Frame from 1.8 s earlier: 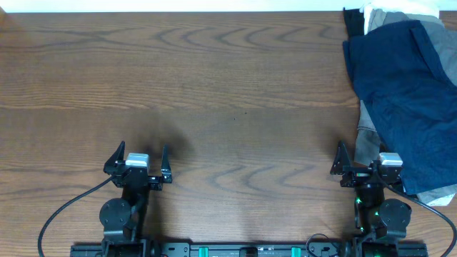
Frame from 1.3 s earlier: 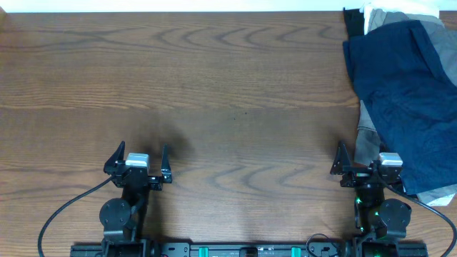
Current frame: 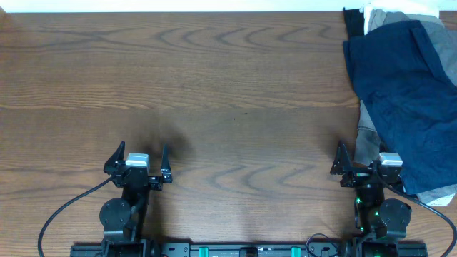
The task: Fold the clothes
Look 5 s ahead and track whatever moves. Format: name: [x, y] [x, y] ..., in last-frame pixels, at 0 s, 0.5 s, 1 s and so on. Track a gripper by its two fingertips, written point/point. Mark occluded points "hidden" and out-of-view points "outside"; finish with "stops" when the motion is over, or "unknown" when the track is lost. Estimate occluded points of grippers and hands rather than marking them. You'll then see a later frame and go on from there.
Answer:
navy blue shorts: [409, 102] [409, 102] [409, 102] [409, 102] [409, 102] [409, 102] [409, 102] [378, 95] [332, 89] [270, 98] [259, 101]
robot's left gripper: [126, 143]/[165, 146] [126, 143]/[165, 146] [130, 146]/[167, 148] [130, 127]/[167, 130] [135, 105]/[171, 106] [150, 107]/[182, 108] [151, 107]/[183, 108] [151, 106]/[183, 107] [150, 105]/[182, 106] [131, 107]/[163, 104] [128, 110]/[160, 106]
robot's right gripper: [341, 141]/[380, 143] [342, 141]/[380, 143] [335, 143]/[372, 141] [335, 116]/[374, 111] [334, 75]/[371, 74] [353, 76]/[383, 73] [357, 87]/[378, 84] [376, 72]/[376, 72] [282, 57]/[282, 57] [221, 102]/[221, 102] [251, 98]/[279, 77]

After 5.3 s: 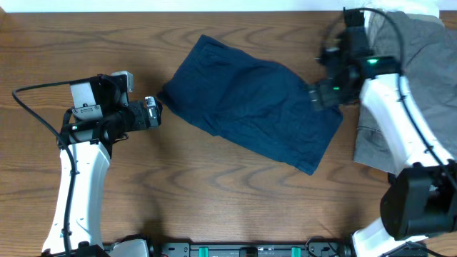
navy blue shorts: [252, 103] [252, 103] [248, 102] [239, 101] [229, 100] [215, 120] [207, 136] stops
robot's left gripper: [129, 110]/[161, 107] [129, 111]/[161, 107] [129, 111]/[161, 107] [127, 109]/[159, 105] [77, 123]/[114, 110] [66, 133]/[102, 116] [84, 125]/[117, 111] [137, 82]/[167, 80] [154, 76]/[177, 74] [174, 82]/[177, 82] [138, 81]/[139, 81]
robot's right gripper: [317, 99]/[348, 93] [326, 115]/[348, 113] [328, 117]/[337, 116] [322, 99]/[322, 99] [228, 114]/[228, 114] [195, 173]/[195, 173] [204, 158]/[217, 137] [240, 127]/[258, 111] [241, 125]/[258, 110] [241, 123]/[256, 110] [244, 121]/[255, 111]

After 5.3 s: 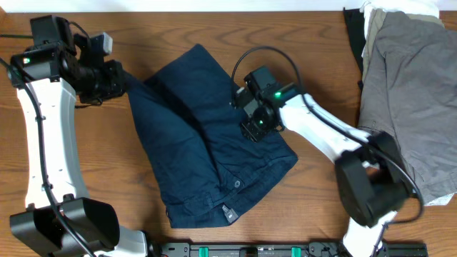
navy blue shorts: [207, 140] [207, 131] [214, 107] [231, 90] [240, 86] [240, 86] [238, 87] [234, 88] [233, 91] [232, 94] [233, 100]
robot's left gripper: [128, 87]/[128, 87] [125, 95]/[126, 94] [128, 102]/[129, 102] [143, 120]/[144, 119] [140, 79]/[156, 75] [161, 68]/[178, 63] [171, 74]/[171, 74] [150, 77]/[151, 77] [149, 102]/[150, 102] [147, 115]/[147, 114] [142, 134]/[143, 133]
robot's right gripper: [245, 134]/[256, 125] [244, 128]/[255, 118] [250, 85]/[263, 76] [272, 71]/[294, 63] [259, 70]/[287, 59] [261, 83]/[289, 75] [261, 97]/[282, 92] [255, 130]/[278, 124] [240, 172]/[260, 163] [244, 176]/[261, 168] [257, 172]/[257, 172]

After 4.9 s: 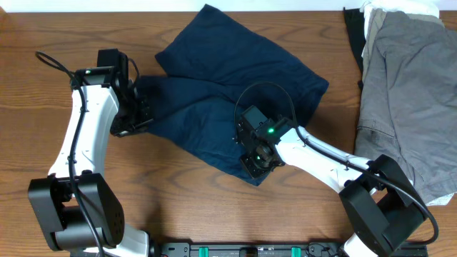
navy blue shorts: [231, 96] [240, 112] [247, 124] [250, 127] [250, 127] [250, 127] [250, 127] [250, 129] [249, 133] [252, 123] [258, 110]
robot's left gripper: [143, 130]/[143, 129] [141, 147]/[142, 147] [146, 151]/[147, 151] [171, 177]/[171, 177] [171, 191]/[181, 186] [168, 204]/[187, 193] [173, 200]/[190, 190] [190, 193]/[191, 193] [182, 191]/[183, 191] [177, 153]/[178, 153] [192, 84]/[193, 84]
robot's right gripper: [252, 171]/[253, 171] [301, 161]/[301, 161] [314, 161]/[334, 162] [316, 165]/[346, 168] [314, 171]/[340, 175] [312, 175]/[342, 182] [312, 180]/[337, 186] [322, 185]/[323, 185] [328, 183]/[328, 183] [331, 153]/[331, 153] [334, 109]/[334, 109]

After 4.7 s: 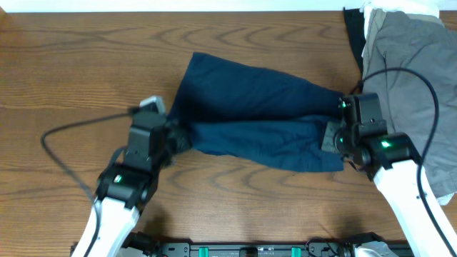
navy blue shorts: [253, 114] [261, 108] [262, 108] [262, 108] [259, 105] [249, 99] [236, 99] [233, 104] [231, 108] [223, 112] [227, 113]
robot's left gripper: [182, 119]/[182, 119] [196, 74]/[197, 74] [193, 71]/[210, 69] [174, 90]/[205, 88] [163, 104]/[194, 101] [154, 107]/[184, 101] [137, 102]/[165, 93] [153, 104]/[176, 97] [168, 101]/[169, 101] [153, 98]/[154, 97] [149, 97]/[150, 97]
robot's right gripper: [331, 132]/[331, 132] [334, 100]/[334, 100] [327, 91]/[334, 92] [317, 92]/[351, 97] [292, 106]/[319, 107] [275, 86]/[302, 83] [258, 95]/[284, 85] [258, 103]/[284, 94] [276, 114]/[300, 111] [283, 109]/[298, 110] [286, 115]/[286, 115]

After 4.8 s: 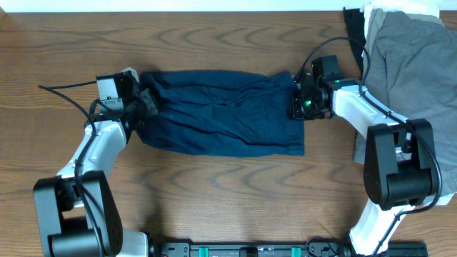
navy blue shorts: [222, 113] [235, 112] [250, 110] [254, 105] [253, 106] [252, 107] [252, 107] [254, 108] [260, 110] stops
robot's left gripper: [151, 100]/[152, 100] [173, 86]/[173, 85] [237, 86]/[238, 86] [266, 89]/[266, 89] [256, 87]/[285, 91] [185, 76]/[217, 71] [168, 93]/[200, 86] [167, 94]/[199, 88] [167, 102]/[199, 96] [182, 106]/[211, 100] [210, 109]/[233, 105]
robot's right gripper: [288, 113]/[288, 113] [285, 115]/[285, 115] [283, 116]/[283, 116] [283, 116]/[283, 116] [283, 115]/[283, 115] [294, 89]/[304, 89] [236, 116]/[262, 105] [262, 114]/[262, 114] [288, 122]/[288, 122] [279, 105]/[310, 102] [285, 87]/[317, 83]

